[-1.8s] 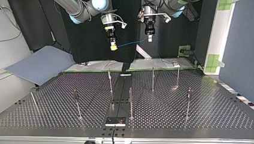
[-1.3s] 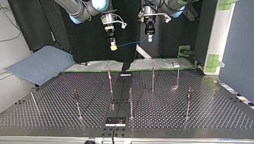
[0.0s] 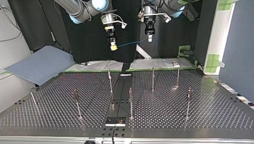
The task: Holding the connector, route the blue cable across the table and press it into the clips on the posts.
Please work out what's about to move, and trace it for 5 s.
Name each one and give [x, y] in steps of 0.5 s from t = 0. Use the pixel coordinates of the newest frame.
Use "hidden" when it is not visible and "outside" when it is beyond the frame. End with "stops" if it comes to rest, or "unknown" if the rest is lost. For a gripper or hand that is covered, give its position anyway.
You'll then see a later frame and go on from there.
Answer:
blue cable: [149, 39] [149, 39] [149, 39] [149, 39] [150, 39] [150, 39] [151, 39] [153, 37] [154, 39] [154, 44] [157, 52]
robot's left gripper: [150, 41] [150, 41] [150, 41] [150, 41] [150, 41] [150, 41] [150, 41] [155, 36] [155, 36] [159, 42] [167, 52]
robot's right gripper: [114, 47] [114, 47] [114, 47] [114, 47] [114, 47] [118, 44] [118, 43] [118, 43] [118, 44] [124, 53] [126, 61]

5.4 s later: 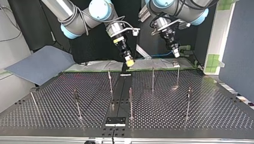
blue cable: [162, 55] [167, 60] [172, 68] [176, 75] [179, 79] [181, 80] stops
robot's left gripper: [177, 56] [191, 62] [190, 68] [202, 80] [205, 90] [212, 96] [206, 103] [204, 104] [203, 99] [199, 92] [195, 83]
robot's right gripper: [131, 62] [135, 65] [140, 70] [146, 78] [150, 84] [151, 84] [151, 88] [150, 89] [146, 91] stops

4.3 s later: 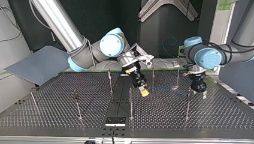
blue cable: [182, 83] [182, 82] [181, 82] [181, 81] [181, 81] [181, 81] [181, 81] [181, 81] [180, 80] [180, 78] [179, 75]
robot's left gripper: [201, 96] [195, 84] [196, 83] [196, 80] [186, 84] [181, 93] [179, 99] [181, 99] [179, 91] [174, 81] [167, 71]
robot's right gripper: [145, 90] [145, 90] [145, 90] [145, 90] [143, 91] [141, 92] [141, 92] [141, 91] [141, 89] [136, 82] [134, 72]

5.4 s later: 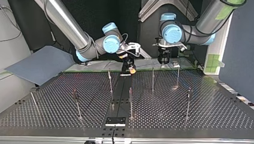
blue cable: [177, 73] [177, 74] [176, 75] [176, 78] [176, 78] [176, 74] [176, 70] [174, 70] [174, 70] [173, 71] [173, 72]
robot's left gripper: [163, 67] [161, 69] [161, 73] [165, 81] [166, 79] [164, 75] [158, 69] [150, 68] [146, 72] [143, 77] [145, 77]
robot's right gripper: [133, 69] [132, 71] [129, 73] [126, 75] [125, 76] [124, 76] [123, 76] [121, 76] stops

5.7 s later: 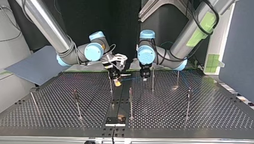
blue cable: [172, 74] [171, 76] [167, 77] [165, 78] [164, 80] [161, 86] [159, 89] [158, 89] [156, 88] [154, 88] [153, 88]
robot's left gripper: [145, 80] [149, 84] [153, 89] [146, 92] [147, 97] [145, 103] [148, 106] [148, 104] [147, 93] [140, 86] [124, 81]
robot's right gripper: [119, 81] [115, 84] [106, 88] [106, 88] [103, 91] [99, 95] [90, 98] stops

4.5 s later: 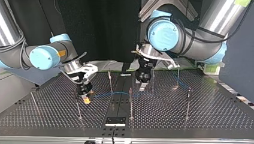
blue cable: [154, 88] [153, 88] [152, 88] [151, 88] [151, 88] [151, 88] [151, 89] [150, 91] [149, 91] [147, 89] [145, 87]
robot's left gripper: [140, 86] [124, 81] [116, 83] [114, 91] [118, 99] [118, 99] [119, 99] [117, 97] [118, 90] [117, 81] [119, 68]
robot's right gripper: [90, 97] [88, 98] [87, 99] [87, 99] [86, 99] [85, 99] [85, 99] [86, 99] [90, 93] [90, 82] [91, 76]

